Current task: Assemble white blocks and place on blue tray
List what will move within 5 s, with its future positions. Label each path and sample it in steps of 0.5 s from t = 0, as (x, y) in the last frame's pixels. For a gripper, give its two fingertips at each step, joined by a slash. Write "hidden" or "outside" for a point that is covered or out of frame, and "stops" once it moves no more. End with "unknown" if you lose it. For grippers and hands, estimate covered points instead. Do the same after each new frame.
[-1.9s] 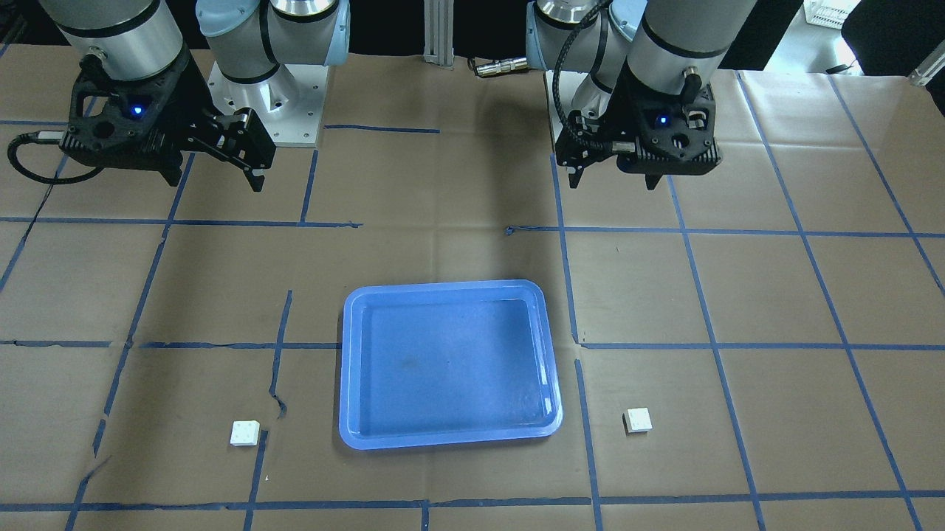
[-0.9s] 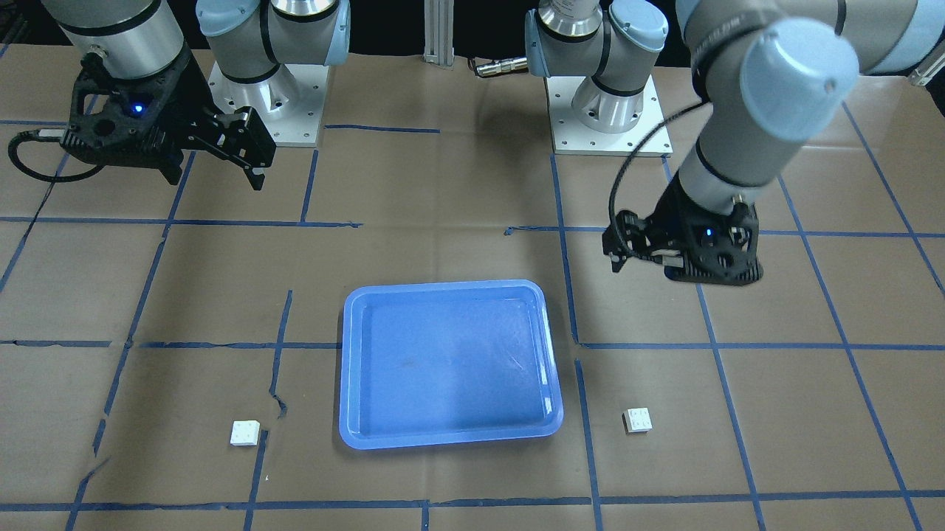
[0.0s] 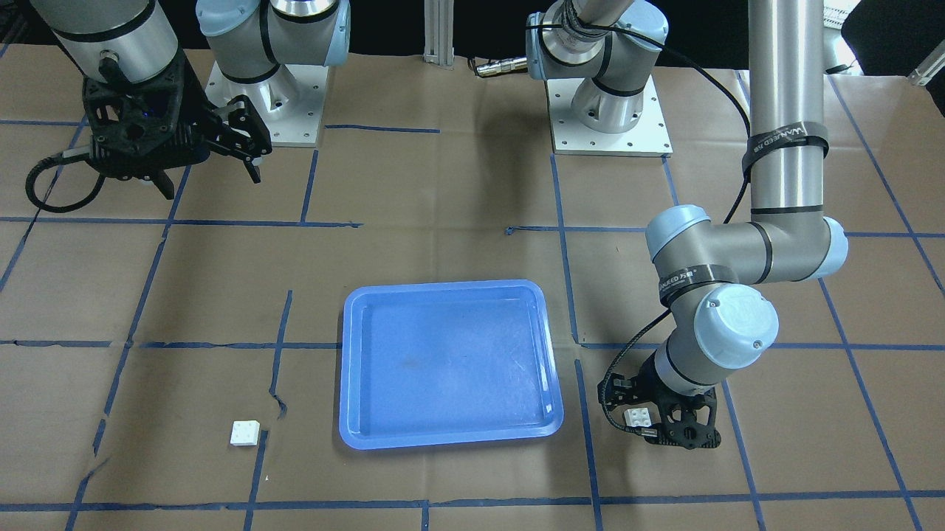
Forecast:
white block: (638, 420) (638, 420) (641, 420) (563, 388) (482, 354) (446, 340) (445, 342) (448, 342) stops
robot's left gripper: (662, 407)/(609, 403) (650, 415)/(610, 412) (644, 419)/(623, 414) (581, 389)/(562, 376) (473, 347)/(464, 329) (447, 348)/(443, 330) (449, 350)/(446, 332) (453, 348)/(450, 330) (458, 352)/(454, 328) (476, 345)/(466, 302) (549, 244)/(527, 197)
robot's right gripper: (254, 181)/(176, 195) (199, 196)/(128, 238) (131, 238)/(81, 300) (162, 295)/(137, 361) (194, 360)/(176, 424) (223, 403)/(208, 464) (244, 405)/(231, 464) (251, 410)/(242, 459) (252, 420)/(246, 451) (251, 425)/(246, 448) (240, 425)/(235, 448)

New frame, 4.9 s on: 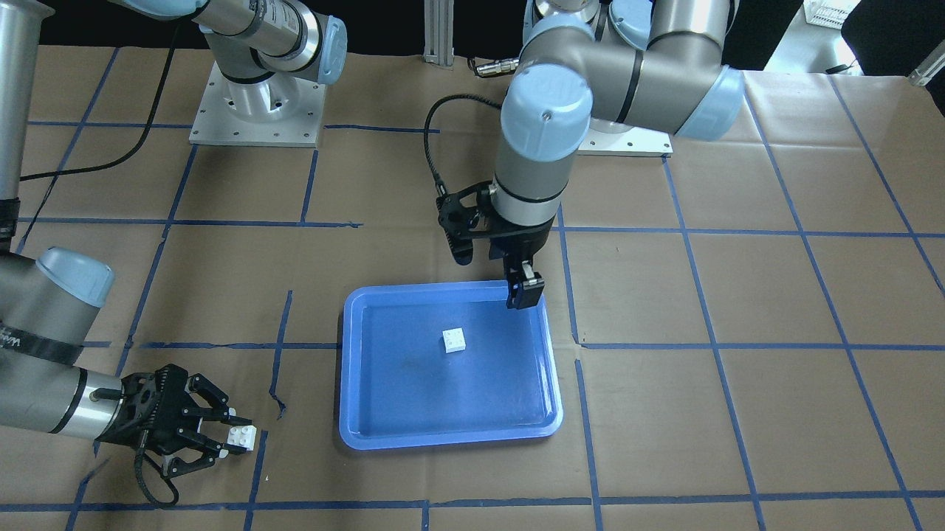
white block: (242, 438) (270, 393) (325, 368) (394, 355) (424, 351) (426, 353) (429, 353) (432, 351) (435, 348) stops
robot's left gripper: (539, 260)/(519, 213) (596, 199)/(554, 157) (643, 208)/(572, 193) (646, 199)/(576, 201) stops
robot's right gripper: (243, 425)/(237, 449) (261, 390)/(255, 414) (339, 345)/(334, 367) (414, 335)/(409, 356) (431, 349)/(426, 369) (431, 348)/(427, 367) (434, 344)/(430, 363) (440, 340)/(437, 359) (441, 339)/(437, 358) (442, 337)/(439, 355) (446, 333)/(443, 351)

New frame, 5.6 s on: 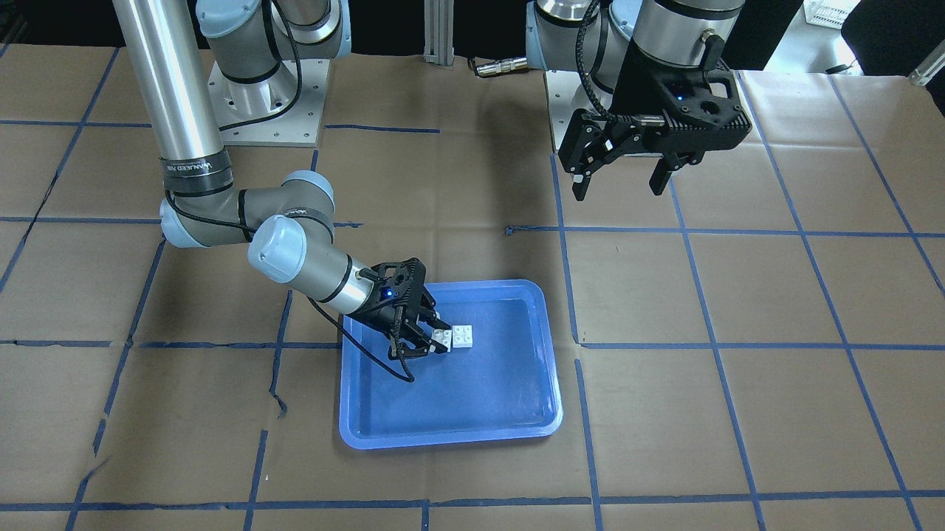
robot's right gripper: (447, 330)/(444, 348) (447, 329)/(444, 347) (448, 329)/(445, 347) (448, 329)/(446, 347) (448, 327)/(445, 349) (448, 323)/(443, 353) (440, 320)/(424, 369) (396, 310)/(362, 360) (335, 262)/(276, 300) (285, 197)/(210, 210) (262, 172)/(183, 176)

